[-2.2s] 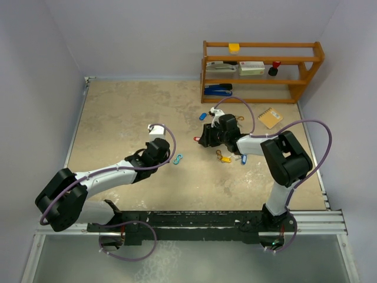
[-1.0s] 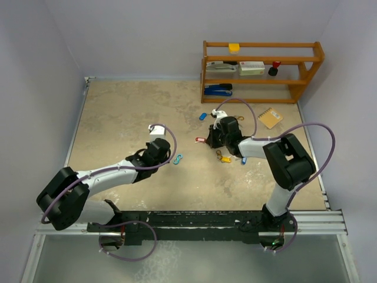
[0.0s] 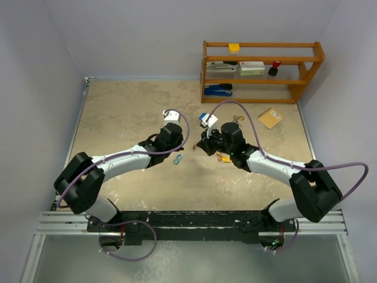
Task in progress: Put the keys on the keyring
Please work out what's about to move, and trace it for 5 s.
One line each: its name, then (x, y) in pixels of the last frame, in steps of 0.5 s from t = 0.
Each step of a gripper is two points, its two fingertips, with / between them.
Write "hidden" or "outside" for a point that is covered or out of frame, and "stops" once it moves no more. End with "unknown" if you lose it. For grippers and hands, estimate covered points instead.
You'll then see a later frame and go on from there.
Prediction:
steel-blue S-shaped carabiner: hidden (185, 142) (189, 144) (191, 145) (192, 145) (192, 144) (192, 144) (192, 143) (194, 143) (198, 146) (202, 147)
robot's left gripper: (179, 140)/(180, 140) (184, 142)/(185, 142) (188, 143)/(189, 144) (190, 145)/(191, 145) (190, 145)/(191, 145) (190, 146)/(191, 146) (190, 146)/(191, 146) (191, 147)/(192, 147) (182, 142)/(194, 146) (166, 137)/(181, 137) (160, 138)/(175, 136)

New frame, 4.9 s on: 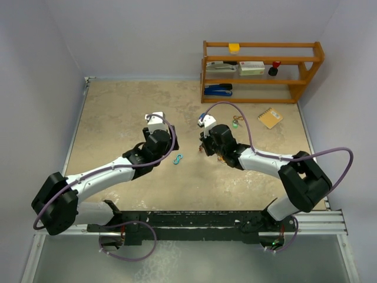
key with blue tag: (204, 116) (204, 116) (204, 116) (204, 116) (204, 116) (204, 116) (204, 116) (206, 115) (210, 115) (215, 119) (217, 124)
robot's left gripper: (161, 138)/(176, 137) (159, 137)/(174, 136) (156, 139)/(171, 138) (156, 139)/(171, 137) (156, 139)/(171, 137) (154, 138)/(169, 136) (154, 138)/(169, 136) (153, 138)/(168, 136) (157, 142)/(172, 141) (163, 153)/(177, 154) (167, 158)/(180, 160)
robot's right gripper: (203, 144)/(203, 144) (205, 135)/(217, 131) (205, 116)/(216, 115) (203, 114)/(211, 114) (203, 113)/(210, 113) (203, 113)/(207, 113) (205, 112)/(206, 112) (206, 113)/(206, 113) (211, 108)/(211, 108) (217, 113)/(217, 113) (218, 120)/(218, 120)

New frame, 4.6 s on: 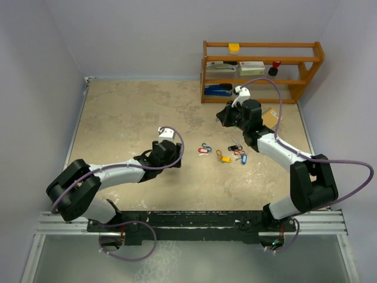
key with blue tag: (217, 119) (216, 126) (216, 127) (217, 127) (217, 127) (206, 134) (200, 139) stops
turquoise S-shaped carabiner: (178, 159) hidden hidden hidden hidden hidden hidden (191, 137) stops
robot's left gripper: (166, 156)/(180, 157) (167, 158)/(180, 160) (170, 156)/(181, 158) (172, 157)/(180, 159) (176, 158)/(177, 158) (182, 144)/(183, 144) (187, 138)/(188, 138) (189, 138)/(190, 138) (192, 137)/(193, 137) stops
robot's right gripper: (217, 114)/(217, 114) (218, 120)/(218, 120) (218, 121)/(218, 121) (218, 121)/(218, 121) (218, 121)/(218, 121) (206, 129)/(206, 129) (199, 134)/(199, 134) (197, 134)/(197, 134) stops

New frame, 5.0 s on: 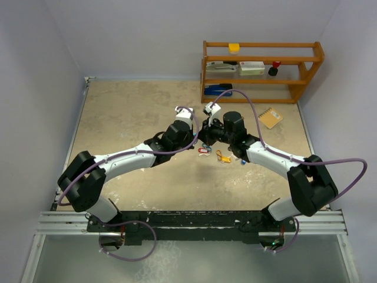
key with blue tag: (198, 139) (196, 140) (196, 140) (198, 141) (198, 142) (195, 142) (189, 132) (186, 127) (188, 129) stops
turquoise S-shaped carabiner: (193, 135) (193, 135) (194, 137) (196, 139) (196, 143) (194, 144) (188, 133) (185, 126) stops
robot's left gripper: (193, 138)/(194, 138) (193, 138)/(194, 138) (193, 140)/(194, 140) (189, 139)/(199, 142) (173, 135)/(188, 136) (152, 135)/(169, 132) (155, 138)/(171, 135) (155, 138)/(171, 135) (154, 135)/(170, 132) (144, 133)/(162, 128) (130, 139)/(148, 132)
robot's right gripper: (195, 135)/(195, 135) (195, 134)/(195, 134) (196, 135)/(196, 135) (197, 135)/(197, 135) (198, 135)/(198, 135) (196, 136)/(196, 136) (186, 125)/(186, 125) (183, 120)/(191, 116) (206, 111)/(225, 110) (199, 163)/(210, 147) (189, 196)/(198, 178)

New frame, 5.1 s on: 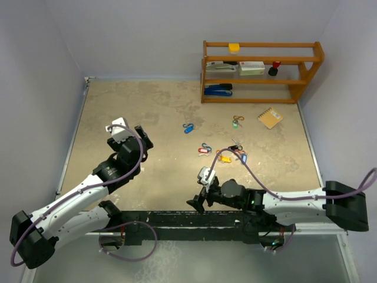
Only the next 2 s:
robot's left gripper: (128, 141)/(145, 134) (125, 144)/(142, 136) (125, 144)/(142, 137) (118, 141)/(136, 134) (120, 139)/(137, 131)
robot's right gripper: (186, 201)/(196, 182) (202, 175)/(222, 165) (235, 162)/(258, 162) (247, 163)/(271, 164) (253, 161)/(277, 164)

